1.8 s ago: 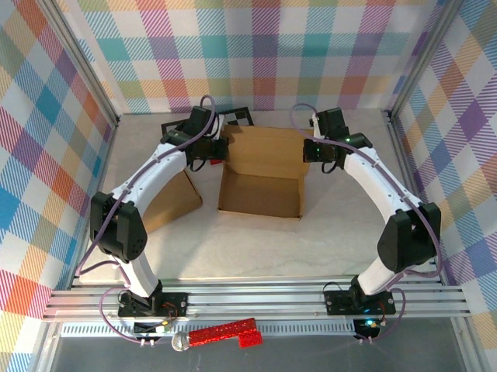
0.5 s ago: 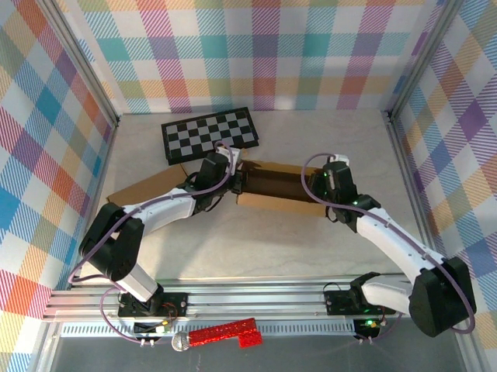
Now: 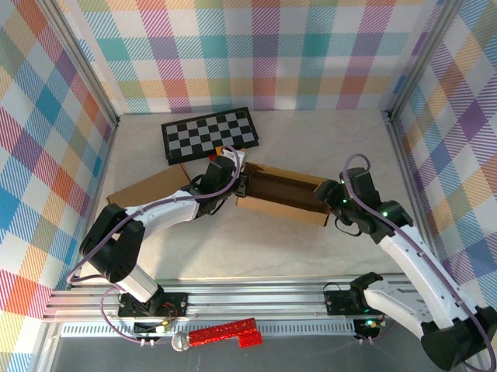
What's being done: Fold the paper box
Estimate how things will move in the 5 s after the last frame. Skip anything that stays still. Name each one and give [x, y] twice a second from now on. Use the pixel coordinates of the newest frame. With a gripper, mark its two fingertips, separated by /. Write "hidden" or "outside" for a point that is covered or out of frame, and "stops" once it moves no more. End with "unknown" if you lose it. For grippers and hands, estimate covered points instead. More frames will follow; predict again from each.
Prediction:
brown cardboard box with hinged lid: [283, 194] [283, 194] [283, 195] [284, 197] [287, 197] [288, 199] [291, 202] [292, 203] [293, 204] [292, 206] [288, 208]
robot's left gripper: [247, 177]/[247, 177] [247, 177]/[247, 177] [247, 177]/[247, 177] [241, 179]/[249, 181] [227, 200]/[238, 201] [221, 203]/[234, 202] [236, 211]/[249, 209] [246, 211]/[257, 210] [249, 212]/[257, 211] [252, 211]/[254, 211] [243, 209]/[243, 209]
robot's right gripper: [320, 191]/[335, 205] [297, 164]/[301, 185] [290, 166]/[290, 176] [290, 178]/[290, 179] [292, 190]/[292, 190] [294, 212]/[294, 212] [296, 218]/[301, 229] [299, 215]/[311, 230] [325, 184]/[341, 197] [329, 184]/[346, 196] [319, 185]/[336, 199]

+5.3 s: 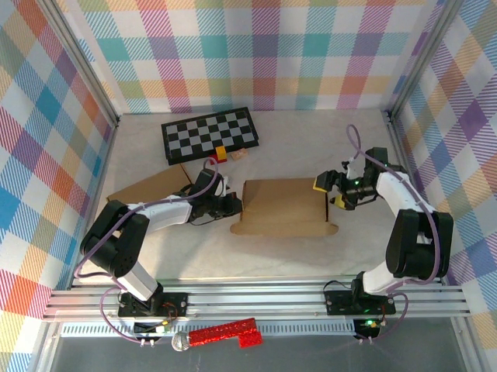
brown cardboard box with hinged lid: [285, 206] [283, 205] [281, 202] [278, 198] [275, 198] [273, 207] [275, 205] [275, 204] [274, 208] [273, 212] [272, 206]
robot's left gripper: [242, 209]/[242, 209] [240, 209]/[240, 209] [239, 208]/[239, 208] [232, 182]/[242, 182] [258, 194]/[264, 214] [256, 203]/[258, 227] [259, 199]/[261, 222] [258, 194]/[261, 211] [260, 200]/[263, 220] [259, 206]/[259, 229] [256, 196]/[258, 217]
robot's right gripper: [314, 188]/[330, 201] [318, 193]/[339, 205] [304, 196]/[315, 207] [302, 185]/[306, 194] [302, 188]/[306, 200] [301, 193]/[305, 206] [299, 196]/[303, 209] [299, 192]/[305, 213] [301, 201]/[305, 215] [301, 211]/[304, 225] [300, 198]/[304, 218]

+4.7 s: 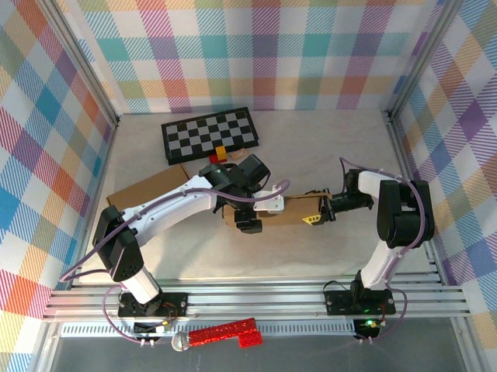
brown cardboard box with hinged lid: [273, 211] [272, 202] stops
robot's left gripper: [258, 203]/[258, 227] [256, 190]/[259, 210] [257, 188]/[260, 207] [257, 190]/[260, 205] [257, 190]/[260, 204] stops
robot's right gripper: [300, 204]/[303, 219] [305, 189]/[309, 211] [328, 179]/[335, 200] [299, 192]/[308, 207] [296, 186]/[305, 200] [296, 190]/[303, 200] [296, 178]/[305, 188] [317, 153]/[329, 162] [308, 168]/[317, 175] [309, 179]/[320, 182] [313, 175]/[328, 176]

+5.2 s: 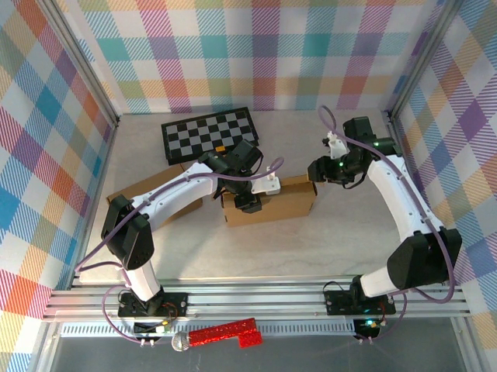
robot's left gripper: [255, 193]/[258, 206] [255, 193]/[258, 206] [255, 193]/[258, 206] [254, 188]/[259, 205] [247, 177]/[259, 195] [210, 173]/[224, 180] [208, 187]/[218, 192] [216, 191]/[216, 192] [218, 186]/[218, 186] [219, 189]/[219, 189] [218, 196]/[218, 196]
robot's right gripper: [310, 177]/[322, 178] [312, 180]/[318, 180] [314, 181]/[314, 181] [316, 185]/[317, 185] [314, 184]/[314, 184] [314, 184]/[314, 184] [314, 184]/[314, 184] [313, 184]/[313, 184] [314, 186]/[314, 185] [312, 183]/[312, 183] [311, 183]/[311, 183]

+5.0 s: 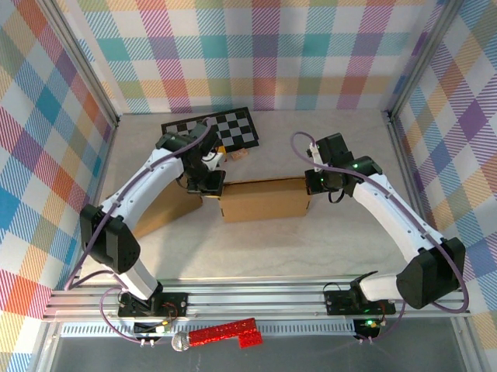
brown cardboard box with hinged lid: [265, 199] [265, 201] [266, 200] [266, 200] [266, 201] [266, 201] [267, 204] [268, 209] [269, 215] stops
robot's left gripper: [218, 196]/[218, 196] [218, 196]/[218, 196] [219, 195]/[219, 195] [219, 195]/[219, 195] [219, 195]/[219, 195] [213, 197]/[222, 197] [211, 193]/[221, 188] [218, 201]/[224, 198] [222, 233]/[228, 231] [223, 211]/[237, 205] [173, 173]/[198, 161]
robot's right gripper: [311, 183]/[311, 183] [305, 193]/[322, 195] [305, 183]/[312, 207] [306, 172]/[309, 194] [306, 172]/[307, 197] [305, 184]/[306, 198] [305, 188]/[307, 201] [304, 191]/[307, 202] [304, 218]/[311, 230] [303, 203]/[318, 223] [340, 178]/[369, 188]

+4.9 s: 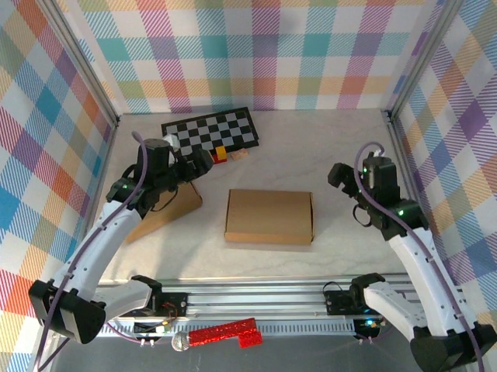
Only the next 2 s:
closed brown cardboard box: [154, 202] [154, 202] [157, 193] [159, 189] [160, 187]
robot's left gripper: [185, 172]/[208, 159] [149, 199]/[178, 194] [149, 197]/[176, 191] [156, 183]/[182, 180] [156, 182]/[182, 179]
robot's right gripper: [337, 171]/[364, 184] [336, 201]/[364, 205] [328, 186]/[353, 188] [331, 180]/[356, 181] [331, 179]/[357, 181]

